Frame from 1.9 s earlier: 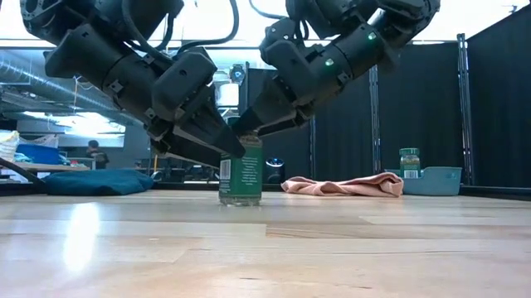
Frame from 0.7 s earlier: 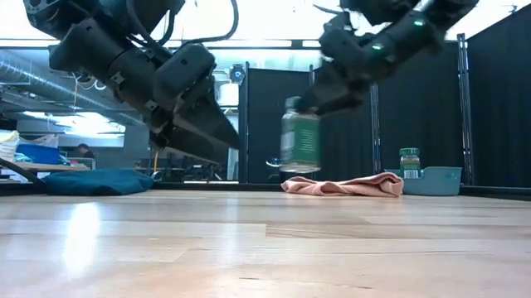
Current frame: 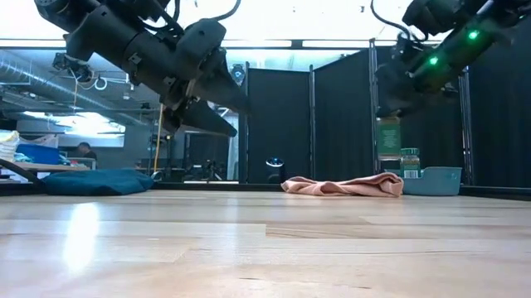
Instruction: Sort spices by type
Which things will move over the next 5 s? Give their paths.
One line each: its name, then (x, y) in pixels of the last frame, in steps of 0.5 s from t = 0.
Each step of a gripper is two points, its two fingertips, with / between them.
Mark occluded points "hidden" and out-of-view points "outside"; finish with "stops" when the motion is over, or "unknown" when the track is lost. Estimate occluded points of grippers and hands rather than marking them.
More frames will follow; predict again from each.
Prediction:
green-labelled spice jar: (388, 134) (424, 136) (427, 149) (433, 161) (432, 167) (431, 169) stops
robot's left gripper: (236, 133)/(253, 113) (237, 127)/(254, 107) (238, 128)/(255, 109) (238, 130)/(255, 109) (238, 130)/(255, 109) (239, 130)/(255, 108) (241, 129)/(255, 105) (244, 81)/(250, 44) outside outside outside
robot's right gripper: (377, 112)/(390, 114) (412, 118)/(429, 117) (417, 128)/(435, 127) (421, 142)/(440, 142) (422, 150)/(445, 150) (415, 150)/(441, 149) (398, 125)/(423, 124) (382, 81)/(404, 83) (390, 12)/(399, 29) outside outside

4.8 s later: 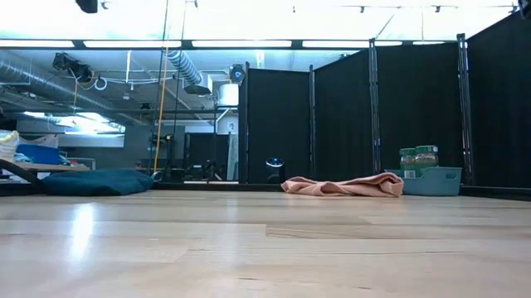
robot's left gripper: outside outside outside outside (121, 14)/outside (142, 65)/(125, 28) (132, 48)/(96, 4) stops
robot's right gripper: outside outside outside outside outside outside/(439, 31) (464, 45)/(427, 65) (457, 48)/(423, 66) stops

